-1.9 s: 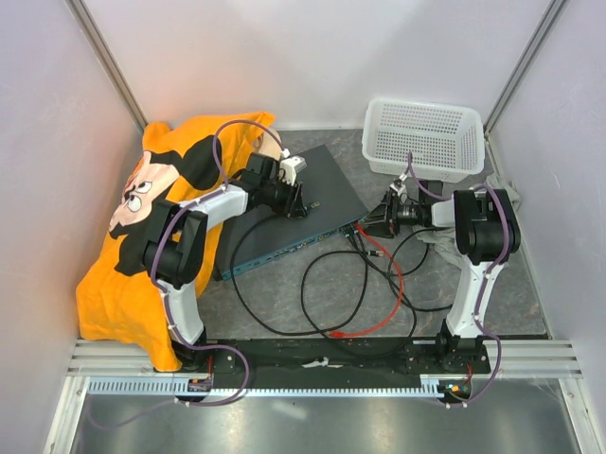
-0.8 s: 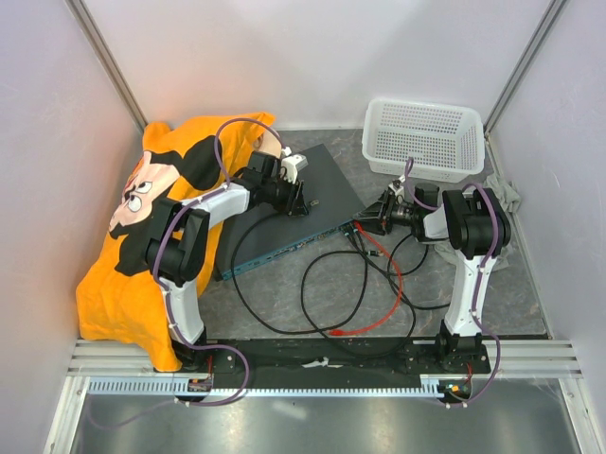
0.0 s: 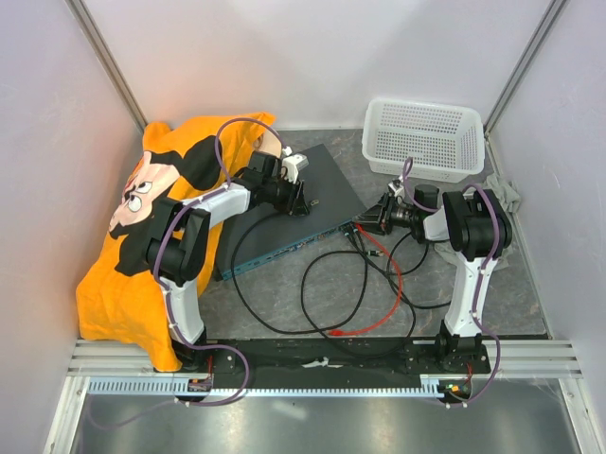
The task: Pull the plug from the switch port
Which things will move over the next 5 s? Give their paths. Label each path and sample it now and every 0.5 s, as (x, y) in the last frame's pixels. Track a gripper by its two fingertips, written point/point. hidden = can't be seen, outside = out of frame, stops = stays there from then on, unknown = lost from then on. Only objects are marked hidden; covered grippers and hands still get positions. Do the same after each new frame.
red network cable: (382, 292) (382, 292) (381, 292) (381, 292) (381, 292) (379, 292) (381, 293) (386, 294) (415, 263) (432, 246) (428, 257)
short black network cable: (417, 270) (417, 270) (416, 270) (416, 270) (416, 270) (415, 269) (415, 269) (417, 270) (423, 254) (435, 242) (433, 243)
robot's right gripper: (353, 222)/(355, 226) (354, 223)/(357, 228) (356, 225)/(357, 230) (356, 225)/(357, 228) (356, 224)/(357, 227) (357, 227)/(357, 227) (361, 231)/(361, 231) (369, 235)/(369, 235) (411, 186)/(411, 186) (430, 179)/(446, 177) (377, 178)/(388, 175)

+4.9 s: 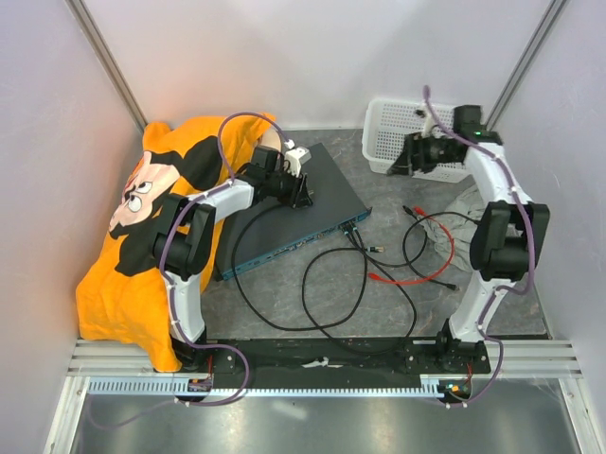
long black network cable: (296, 269) (296, 269) (296, 269) (296, 269) (296, 269) (296, 269) (296, 269) (296, 269) (297, 270) (301, 271) (333, 256)
robot's left gripper: (307, 200)/(311, 203) (301, 212)/(306, 215) (301, 212)/(306, 215) (296, 221)/(301, 223) stops
robot's right gripper: (390, 173)/(403, 169) (356, 218)/(364, 220) (358, 228)/(364, 230) (354, 235)/(360, 241) (353, 216)/(358, 223) (353, 219)/(357, 225) (351, 223)/(355, 228) (351, 223)/(352, 225) (355, 228)/(356, 230) (361, 233)/(362, 234) (420, 193)/(422, 193)

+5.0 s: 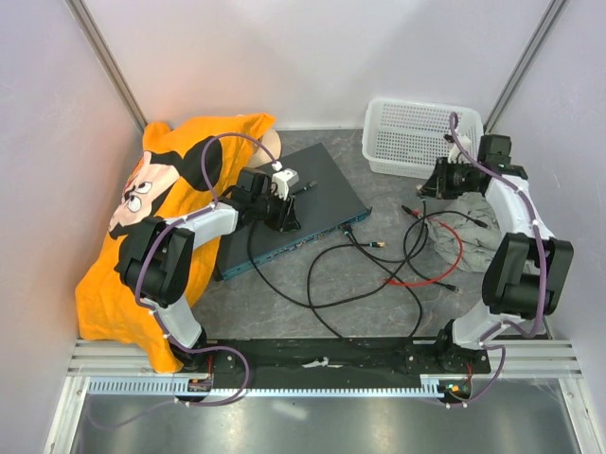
long black network cable: (330, 257) (371, 233) (363, 233) (358, 227) stops
robot's left gripper: (295, 222)/(300, 225) (296, 199)/(301, 202) (290, 196)/(296, 199) (297, 189)/(303, 192) (297, 196)/(303, 198) (298, 202)/(303, 203) (297, 204)/(302, 205) stops
robot's right gripper: (420, 193)/(422, 193) (482, 161)/(485, 160) (480, 164)/(502, 161) (377, 182)/(392, 179) (359, 218)/(367, 222) (353, 235)/(362, 241) (353, 218)/(361, 223) (351, 221)/(360, 226) (352, 234)/(363, 238) (346, 223)/(353, 229) (348, 223)/(354, 229)

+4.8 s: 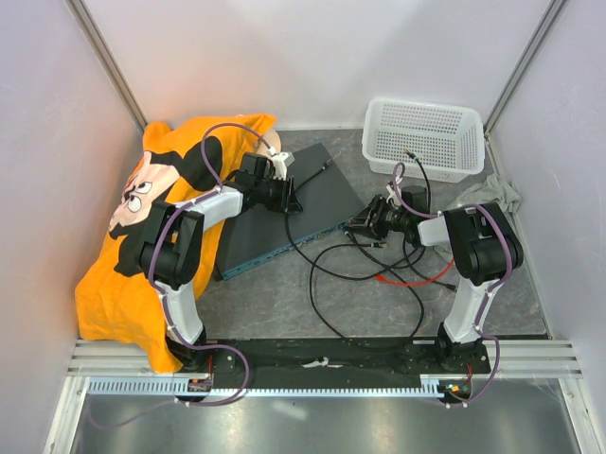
short black network cable: (397, 246) (397, 246) (397, 246) (397, 246) (401, 248) (435, 225) (474, 220) (470, 224) stops
short black network cable: (433, 243) (433, 243) (433, 243) (433, 243) (433, 243) (433, 241) (436, 224) stops
robot's left gripper: (296, 207)/(301, 208) (296, 207)/(301, 208) (296, 207)/(301, 208) (296, 207)/(301, 208) (296, 207)/(301, 208) (294, 209)/(300, 210) (292, 207)/(298, 209) (292, 207)/(298, 209) (297, 188)/(302, 190) (294, 208)/(299, 210) (292, 215)/(298, 216)
robot's right gripper: (347, 223)/(353, 229) (347, 223)/(352, 229) (347, 224)/(349, 226) (349, 226)/(350, 227) (352, 230)/(353, 230) (391, 212)/(392, 212) (450, 204)/(450, 204) (430, 187)/(447, 190) (370, 179)/(384, 180) (358, 190)/(370, 194) (356, 216)/(364, 222)

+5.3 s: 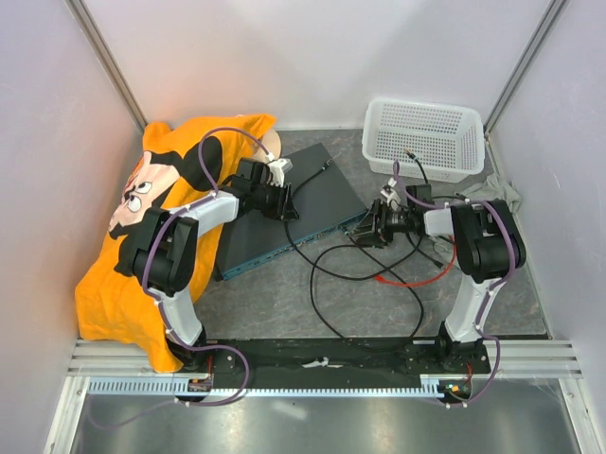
red network cable: (431, 258) (431, 258) (431, 258) (431, 258) (430, 257) (429, 256) (427, 254) (434, 254) (471, 260) (478, 259) (478, 259)
long black network cable: (365, 289) (365, 289) (365, 289) (365, 289) (365, 289) (365, 287) (373, 278) (388, 264) (443, 244) (468, 244) (471, 246)
robot's left gripper: (292, 215)/(298, 216) (293, 214)/(298, 215) (293, 214)/(298, 215) (293, 214)/(298, 215) (293, 214)/(298, 215) (292, 212)/(297, 214) (291, 211)/(296, 214) (290, 208)/(295, 210) (291, 196)/(296, 199) (283, 195)/(290, 199) (251, 199)/(260, 199)
robot's right gripper: (350, 234)/(357, 241) (341, 226)/(346, 233) (341, 229)/(344, 234) (340, 227)/(342, 232) (340, 227)/(342, 231) (342, 228)/(342, 228) (346, 233)/(346, 233) (385, 173)/(385, 173) (462, 149)/(462, 149) (415, 164)/(438, 150) (327, 281)/(331, 254)

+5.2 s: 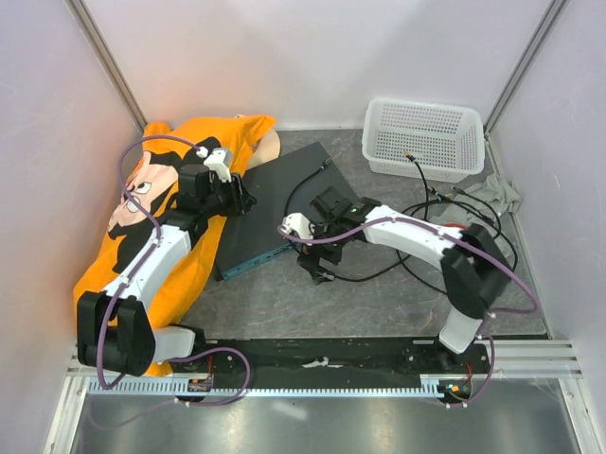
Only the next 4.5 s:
long black network cable: (357, 228) (392, 213) (425, 207) (451, 219) (457, 224) stops
robot's left gripper: (245, 199)/(254, 199) (245, 201)/(254, 201) (252, 196)/(260, 196) (256, 195)/(263, 195) (280, 153)/(287, 154) (288, 177)/(297, 179) (278, 201)/(287, 202) stops
robot's right gripper: (315, 282)/(320, 256) (329, 252)/(329, 252) (445, 253)/(445, 253) (447, 278)/(447, 254) (350, 212)/(365, 197) (347, 126)/(372, 118) (332, 226)/(350, 211) (329, 235)/(343, 224) (324, 233)/(339, 225) (325, 234)/(339, 227)

